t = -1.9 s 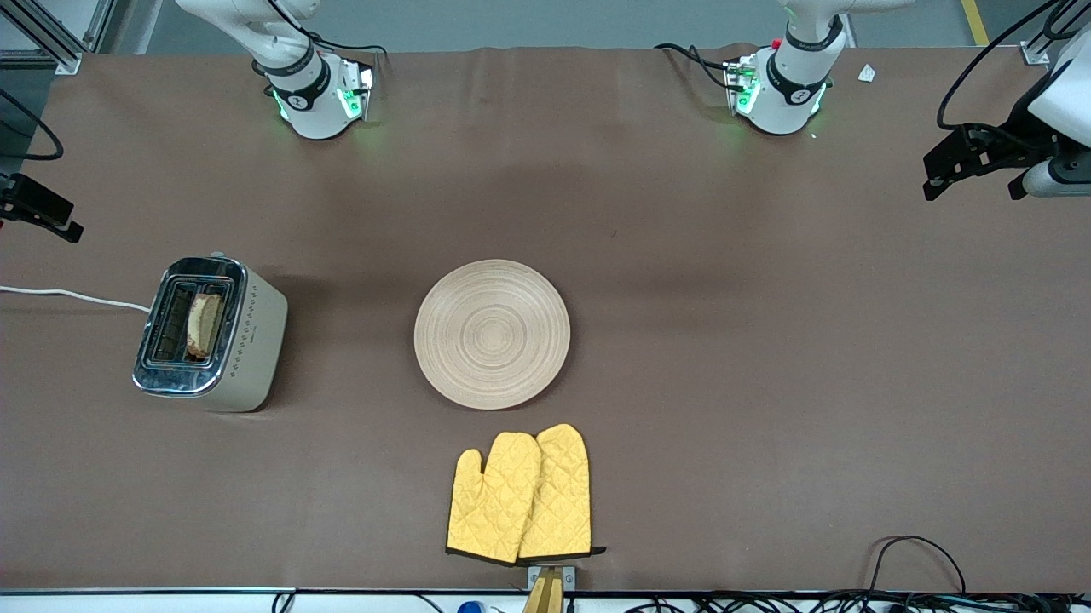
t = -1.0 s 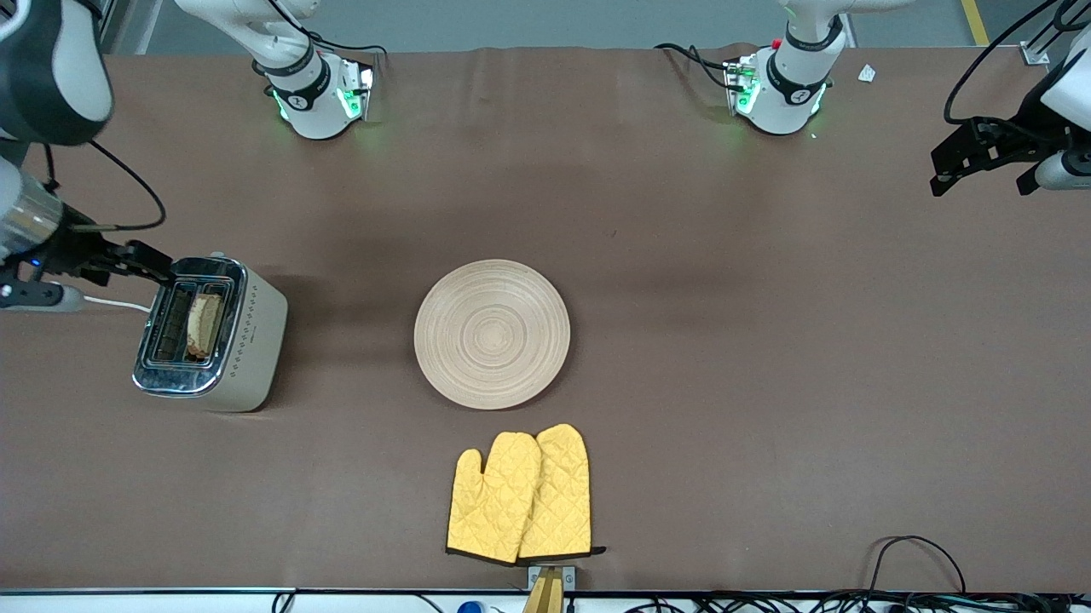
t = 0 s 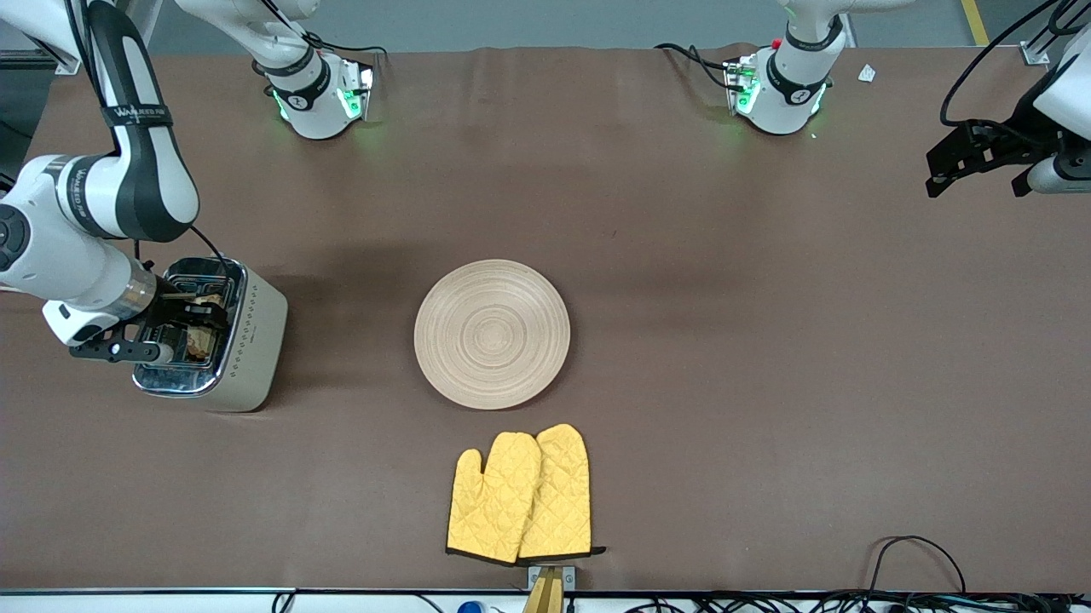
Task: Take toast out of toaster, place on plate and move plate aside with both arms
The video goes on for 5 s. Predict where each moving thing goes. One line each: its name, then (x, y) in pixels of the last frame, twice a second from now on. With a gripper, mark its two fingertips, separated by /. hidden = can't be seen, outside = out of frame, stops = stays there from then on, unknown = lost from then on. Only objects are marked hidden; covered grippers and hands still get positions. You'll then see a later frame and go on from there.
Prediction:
slice of toast: (206, 327) (200, 324) (266, 325) (376, 328) (485, 330) (503, 330) (477, 335) (467, 337) stops
robot's left gripper: (932, 191)/(1011, 190) (925, 199)/(1002, 199) (929, 200)/(1006, 199) (933, 200)/(1010, 199) (935, 200)/(1013, 199) (935, 205)/(1012, 203) (935, 205)/(1012, 204) (935, 205)/(1012, 204) (926, 209)/(1003, 209) (863, 245)/(933, 252) (736, 317)/(790, 328)
robot's right gripper: (188, 326)/(221, 328) (199, 326)/(205, 327) (205, 319)/(210, 319) (343, 311)/(347, 311) (471, 326)/(474, 326) (492, 325)/(495, 325) (451, 338)/(454, 338) (429, 335)/(450, 332) (378, 335)/(413, 327) (250, 333)/(293, 317) (84, 269)/(144, 252)

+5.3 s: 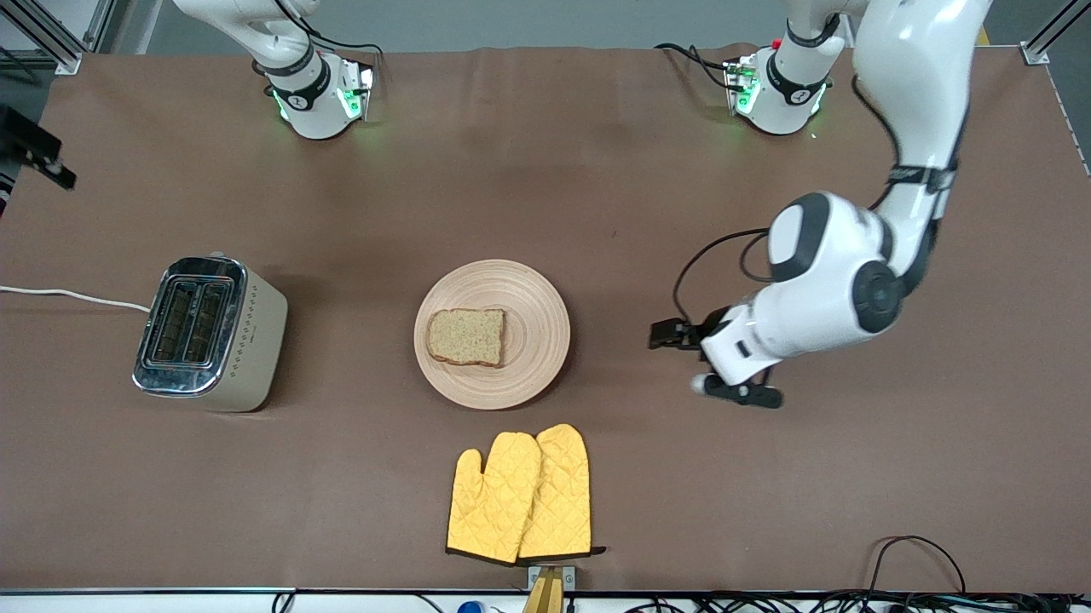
slice of toast: (467, 337) (467, 337) (467, 337) (467, 337) (467, 337) (465, 337) (508, 344) (600, 357) (688, 368) (747, 368) (785, 368)
round wooden plate: (493, 334) (493, 334) (493, 334) (493, 334) (493, 334) (490, 334) (534, 340) (627, 353) (715, 364) (772, 363) (809, 363)
robot's left gripper: (653, 342)/(700, 353) (577, 353)/(616, 360) (562, 346)/(591, 352) (558, 341)/(578, 348) (550, 329)/(565, 336) (546, 327)/(553, 331) (552, 330)/(554, 331) (635, 351)/(635, 352) (800, 361)/(800, 362) (872, 352)/(872, 353) (877, 350)/(877, 351)
robot's right gripper: outside/(73, 184) outside/(77, 164) (11, 182)/(92, 183) (9, 182)/(91, 183) (10, 180)/(91, 181) stops

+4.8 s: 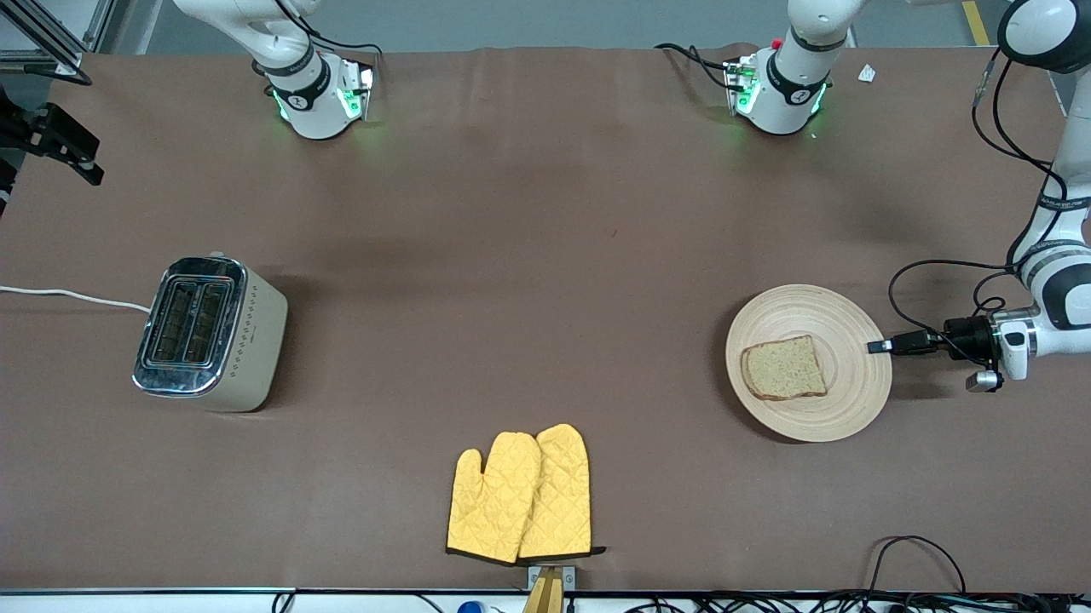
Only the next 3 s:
robot's left gripper: (870, 350)/(870, 350) (897, 354)/(897, 358) (954, 359)/(975, 362) (909, 318)/(963, 314) (912, 247)/(986, 239) (916, 167)/(995, 161) (919, 159)/(995, 159)

